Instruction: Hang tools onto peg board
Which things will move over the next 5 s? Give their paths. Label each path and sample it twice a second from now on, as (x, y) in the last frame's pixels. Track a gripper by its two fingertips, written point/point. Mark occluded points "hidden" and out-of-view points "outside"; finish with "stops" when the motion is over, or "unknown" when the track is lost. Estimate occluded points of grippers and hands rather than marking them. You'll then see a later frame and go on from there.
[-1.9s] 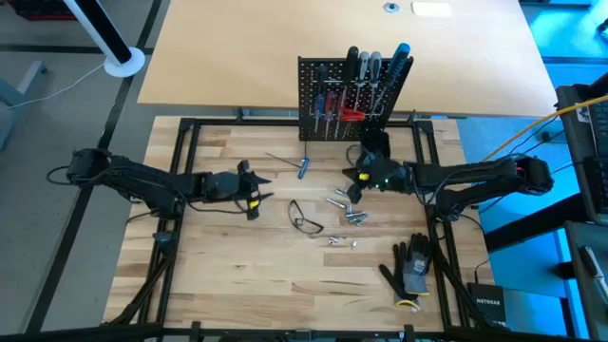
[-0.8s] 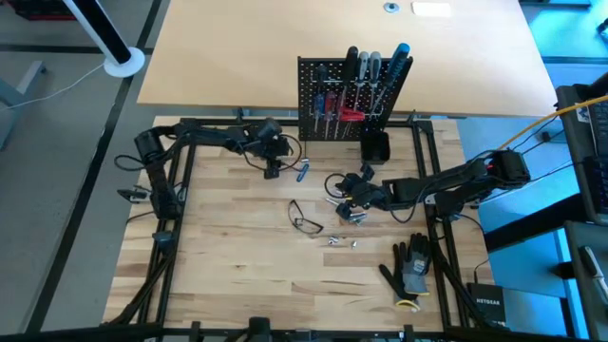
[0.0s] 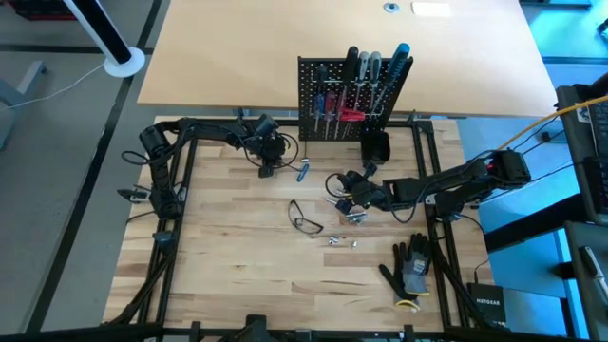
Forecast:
blue T-handle hex key: (293, 167) (293, 166) (296, 174) (299, 174) (302, 161) (305, 145) (303, 135) (304, 137) (303, 139) (303, 142) (295, 175)
robot's left gripper: (279, 163)/(278, 167) (279, 166)/(279, 166) (279, 173)/(279, 173) (282, 171)/(282, 171) (284, 163)/(284, 163) (293, 150)/(293, 150) (291, 143)/(291, 143) (291, 145)/(291, 145) (291, 147)/(291, 147) (289, 148)/(290, 152) (280, 159)/(281, 170)
robot's right gripper: (339, 177)/(339, 177) (340, 175)/(340, 175) (339, 177)/(339, 177) (337, 181)/(337, 181) (335, 186)/(335, 186) (324, 180)/(325, 179) (314, 156)/(320, 146) (288, 149)/(293, 140) (290, 143)/(291, 142) (294, 142)/(295, 141) (293, 184)/(293, 184)

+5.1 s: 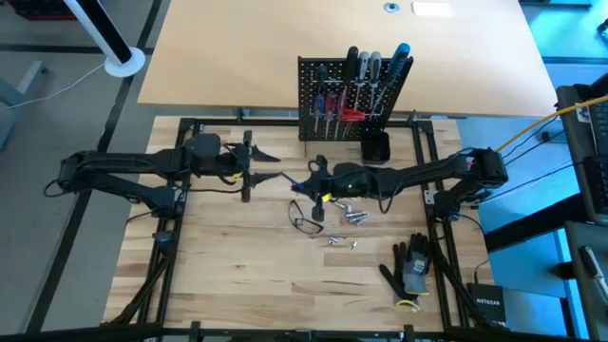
blue T-handle hex key: (293, 183) (291, 185) (292, 196) (292, 198) (294, 193) (294, 184) (294, 184) (294, 183) (294, 184) (312, 166) (347, 144)
robot's left gripper: (280, 163)/(280, 175) (287, 174)/(285, 185) (284, 174)/(283, 186) (288, 188)/(285, 199) (288, 187)/(288, 188) (288, 180)/(288, 181) (288, 179)/(288, 179) (288, 178)/(288, 179) (288, 177)/(288, 179) (283, 164)/(282, 175) (278, 160)/(279, 171)
robot's right gripper: (292, 187)/(292, 187) (291, 195)/(291, 194) (290, 202)/(290, 202) (290, 202)/(290, 202) (291, 197)/(291, 196) (301, 194)/(303, 187) (295, 196)/(296, 187) (293, 197)/(294, 190) (294, 193)/(294, 192) (306, 179)/(306, 178) (347, 153)/(347, 153)

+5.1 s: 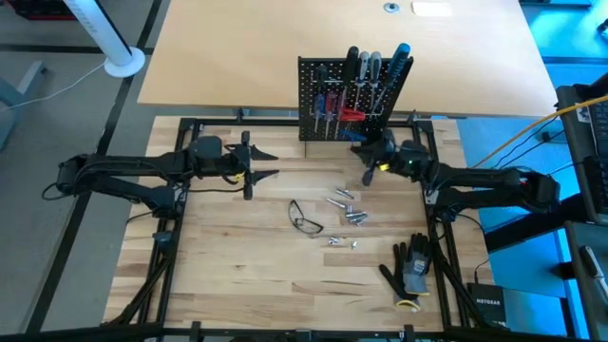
blue T-handle hex key: (354, 140) (362, 135) (371, 132) (382, 133) (381, 133) (378, 130) stops
robot's right gripper: (351, 148)/(351, 148) (360, 143)/(360, 143) (369, 144)/(369, 144) (379, 144)/(379, 144) (377, 145)/(377, 145) (374, 144)/(374, 144) (371, 140)/(371, 140) (371, 140)/(371, 140) (373, 143)/(373, 143) (372, 144)/(372, 144) (374, 148)/(374, 148)

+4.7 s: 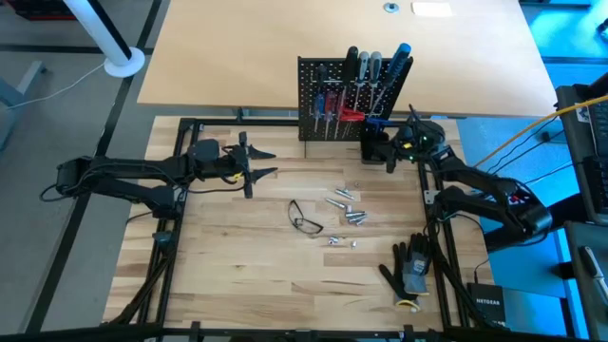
robot's left gripper: (276, 157)/(277, 168) (276, 157)/(278, 167) (276, 158)/(277, 168) (276, 158)/(277, 168) (276, 158)/(277, 169) (276, 158)/(277, 169) (276, 159)/(277, 170) (274, 169)/(275, 179) (269, 182)/(269, 191) (269, 190)/(269, 199) (269, 195)/(268, 205)
robot's right gripper: (373, 144)/(373, 144) (374, 147)/(374, 147) (376, 143)/(376, 143) (378, 139)/(378, 139) (377, 138)/(379, 137) (374, 143)/(379, 138) (380, 140)/(384, 134) (369, 162)/(371, 153) (353, 190)/(356, 180) (343, 208)/(345, 199) (337, 210)/(340, 201)

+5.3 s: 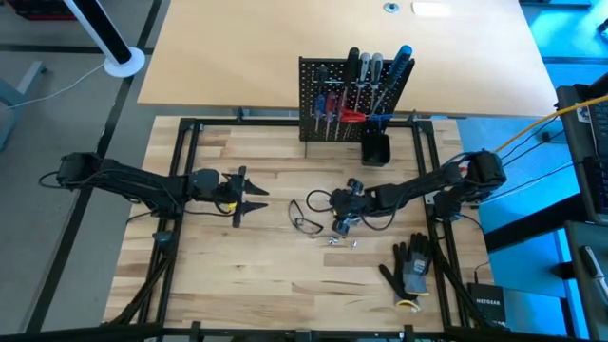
slim silver socket extension: (335, 202) hidden hidden hidden hidden (362, 168) hidden hidden hidden hidden hidden
robot's right gripper: (331, 210)/(335, 202) (334, 210)/(338, 201) (334, 211)/(337, 203) (335, 206)/(336, 204) (334, 202)/(335, 200) (351, 181)/(353, 179) (374, 155)/(376, 153) (380, 147)/(382, 146) (379, 147)/(382, 146) (376, 150)/(379, 150) (372, 152)/(380, 148)

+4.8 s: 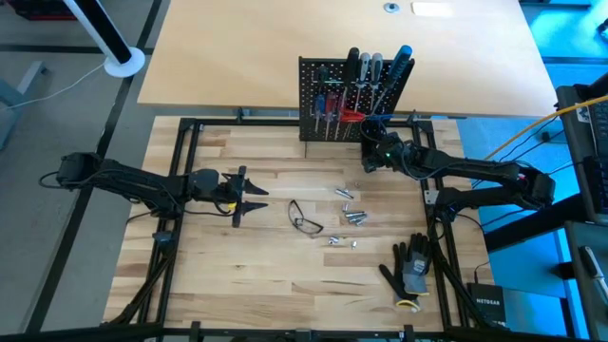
long silver socket: (358, 219) (358, 219) (358, 219) (358, 219) hidden (385, 228) (392, 229) (392, 228) (385, 227) (376, 226) (367, 222)
short silver socket: (346, 207) (345, 207) hidden hidden hidden hidden hidden (341, 200) (335, 201) (327, 201) (330, 201)
small silver socket: (359, 223) (359, 223) hidden hidden hidden (404, 223) (417, 219) hidden hidden hidden hidden
robot's right gripper: (373, 152)/(381, 149) (357, 166)/(363, 161) (351, 200)/(354, 193) (351, 217)/(353, 208) (354, 217)/(356, 208) (355, 217)/(356, 211) (354, 213)/(355, 210) (354, 197)/(354, 194) (364, 164)/(366, 162) (374, 149)/(376, 147) (373, 150)/(379, 145)

